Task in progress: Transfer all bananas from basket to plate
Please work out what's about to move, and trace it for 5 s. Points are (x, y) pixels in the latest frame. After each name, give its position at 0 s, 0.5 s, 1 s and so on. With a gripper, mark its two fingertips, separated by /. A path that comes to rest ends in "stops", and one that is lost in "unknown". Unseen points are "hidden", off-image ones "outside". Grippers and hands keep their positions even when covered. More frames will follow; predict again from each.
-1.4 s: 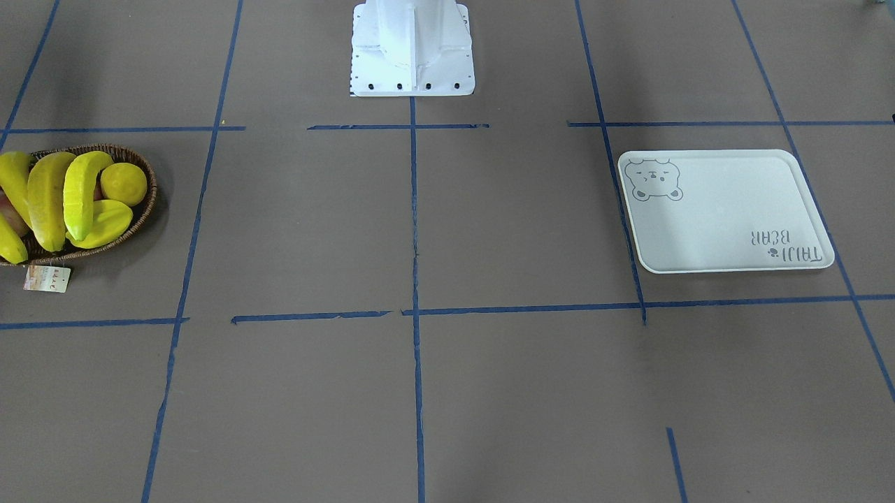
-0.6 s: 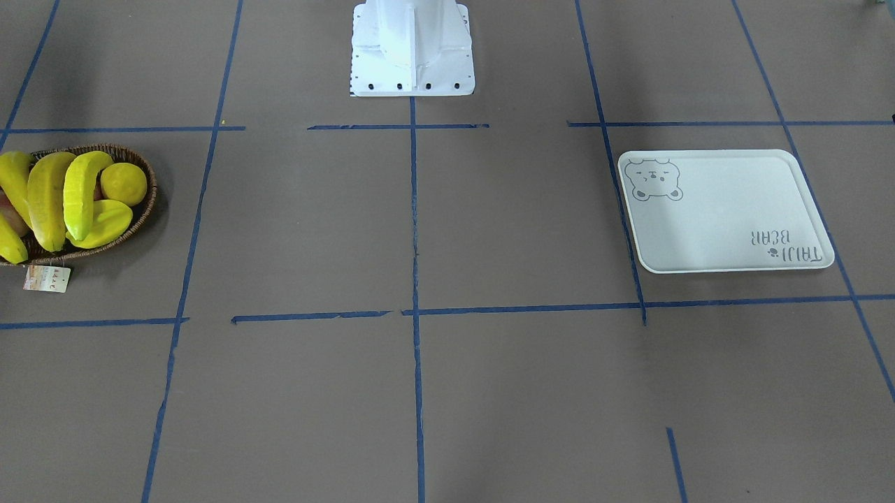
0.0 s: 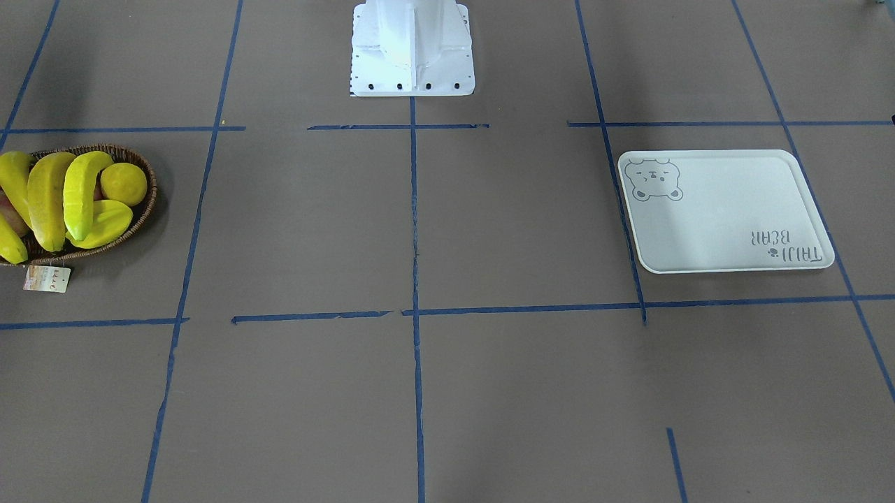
yellow banana: (6, 238) (6, 238) (6, 238) (6, 238) (7, 238) (7, 238) (7, 239) (4, 247) (9, 251) (45, 242) (138, 234)
robot's left gripper: outside outside outside outside outside outside outside outside/(884, 131) outside/(884, 176) (894, 206)/(838, 190) (796, 213)/(749, 200)
robot's right gripper: outside outside outside outside outside outside outside outside outside (96, 212)/(75, 227) (201, 209)/(181, 222)

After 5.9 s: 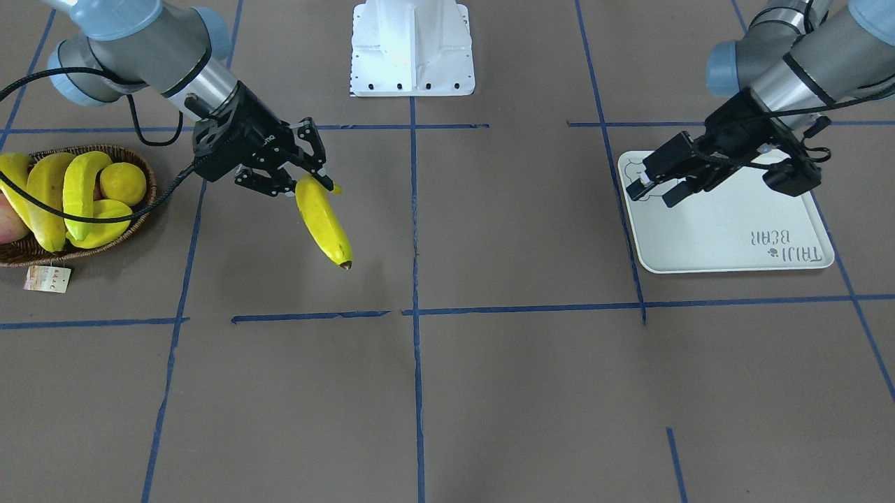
yellow banana: (322, 221) (364, 207) (406, 193) (430, 183) (435, 178) (439, 173) (440, 172) (448, 174) (471, 180) (501, 184) (604, 159)
robot's left gripper: (637, 197)/(605, 192) (528, 179)/(494, 176) (478, 170)/(443, 167) (455, 169)/(418, 166) (453, 178)/(419, 176) (448, 185)/(420, 185) (442, 188)/(423, 187) (439, 187)/(426, 187) (443, 190)/(430, 189) (498, 205)/(486, 207) (595, 178)/(582, 182)
robot's right gripper: (346, 185)/(329, 197) (395, 173)/(378, 186) (431, 165)/(414, 178) (446, 157)/(429, 171) (445, 152)/(428, 165) (445, 145)/(428, 158) (445, 144)/(428, 157) (444, 144)/(422, 160) (445, 123)/(401, 154) (399, 116)/(349, 143) (307, 147)/(251, 163)

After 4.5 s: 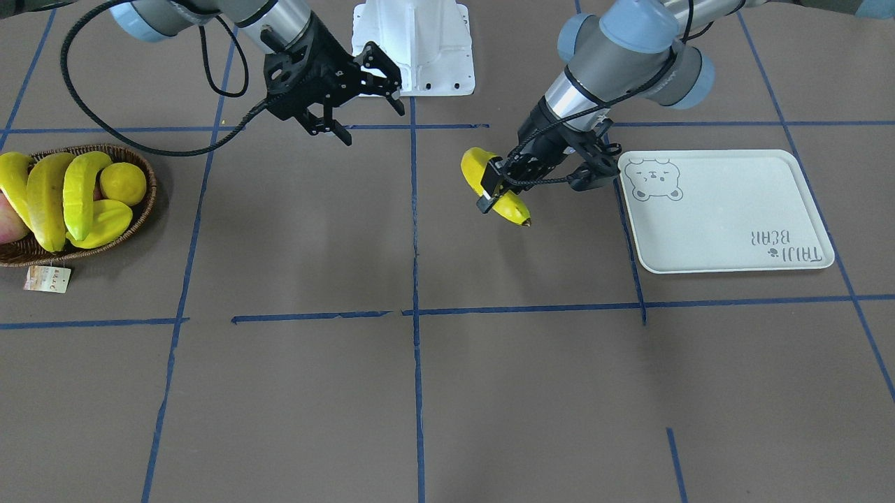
yellow banana: (492, 186) (595, 161) (687, 146) (754, 152) (780, 168) (784, 188) (787, 201) (789, 215) stops
robot's left gripper: (491, 205)/(479, 207) (587, 181)/(573, 185) (704, 159)/(689, 163) (782, 177)/(767, 182) (788, 197)/(778, 205) (793, 206)/(784, 214) (801, 228)/(791, 237) (846, 228)/(821, 248) (844, 218)/(814, 231) (830, 212)/(798, 222) (825, 211)/(793, 220)
robot's right gripper: (405, 114)/(356, 142) (316, 145)/(260, 161) (178, 163)/(118, 184) (96, 155)/(33, 179) (90, 154)/(27, 178) (90, 154)/(27, 178) (90, 154)/(27, 178) (89, 152)/(26, 176) (57, 138)/outside (50, 133)/outside (101, 146)/(48, 155)

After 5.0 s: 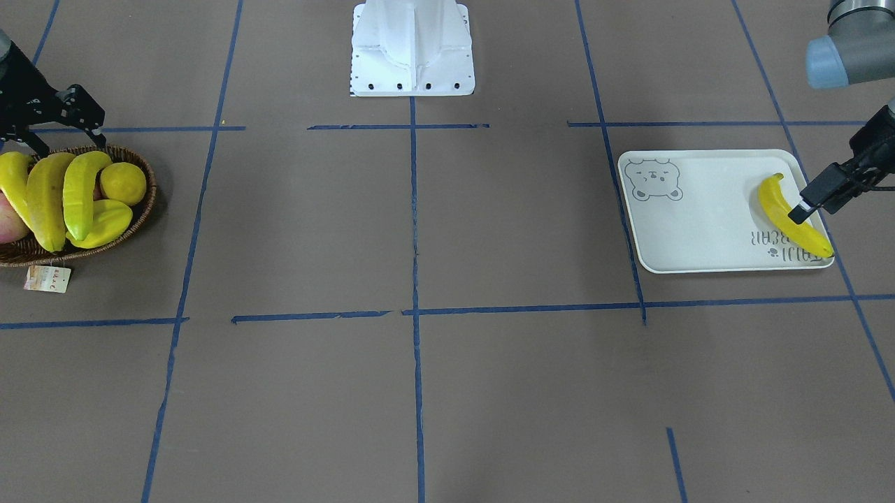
bright greenish-yellow banana: (81, 191) (81, 191) (83, 191) (86, 191) (89, 191) (94, 189) (101, 177) (185, 161) (279, 144) (357, 135) (403, 136)
robot's left gripper: (825, 211)/(793, 220) (823, 211)/(791, 220) (820, 211)/(788, 220) (821, 210)/(788, 219) (821, 210)/(789, 219) (820, 210)/(788, 219) (810, 211)/(777, 218) (759, 220)/(725, 218) (652, 214)/(620, 209) (570, 197)/(536, 187) (507, 183)/(469, 168)
robot's right gripper: (102, 146)/(49, 155) (114, 156)/(65, 163) (114, 165)/(70, 169) (113, 168)/(79, 172) (111, 170)/(86, 173) (113, 167)/(92, 170) (127, 153)/(105, 157) (186, 151)/(166, 156) (288, 128)/(271, 137) (396, 111)/(379, 123) (456, 113)/(438, 125)

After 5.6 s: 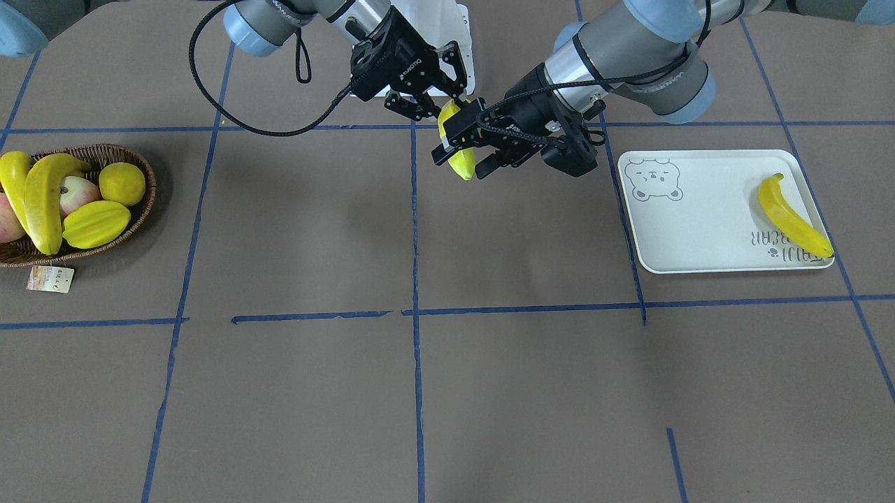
bright greenish-yellow banana: (456, 138) (456, 138) (456, 138) (456, 138) (458, 134) (468, 135) (482, 140) (523, 151) (573, 163) (644, 176) (714, 188)
robot's left gripper: (476, 173)/(437, 160) (466, 172)/(435, 162) (462, 168)/(436, 159) (457, 163)/(435, 155) (460, 153)/(446, 149) (468, 151)/(454, 147) (491, 165)/(477, 163) (539, 181)/(525, 184) (643, 184)/(630, 191) (720, 191)/(708, 201) (767, 207)/(757, 217)
robot's right gripper: (473, 116)/(456, 128) (474, 115)/(457, 128) (474, 116)/(456, 128) (474, 116)/(456, 128) (475, 115)/(451, 131) (480, 98)/(436, 130) (456, 91)/(413, 123) (383, 110)/(338, 134) (315, 136)/(264, 150) (237, 139)/(183, 154) (215, 143)/(160, 158)

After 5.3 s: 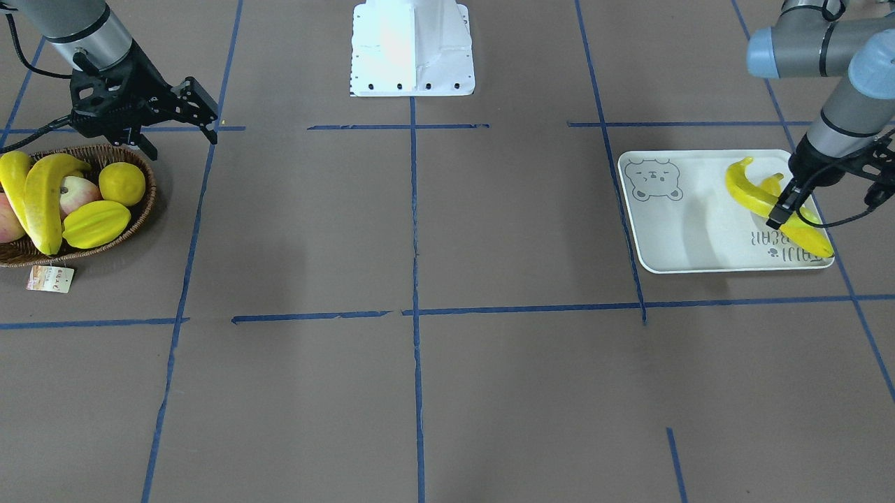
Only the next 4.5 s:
bright greenish-yellow banana: (755, 196) (761, 208) (766, 220) stops
robot's left gripper: (787, 219)/(779, 230) (790, 231)/(784, 241) (797, 222)/(781, 247) (774, 202)/(754, 224) (698, 175)/(666, 185) (676, 172)/(641, 177) stops
robot's right gripper: (215, 142)/(160, 157) (218, 143)/(163, 158) (217, 142)/(162, 157) (187, 145)/(130, 158) (125, 132)/(65, 144) (83, 147)/(23, 154) (71, 158)/(13, 163) (78, 160)/(22, 163) (84, 163)/(28, 166) (89, 167)/(42, 171)

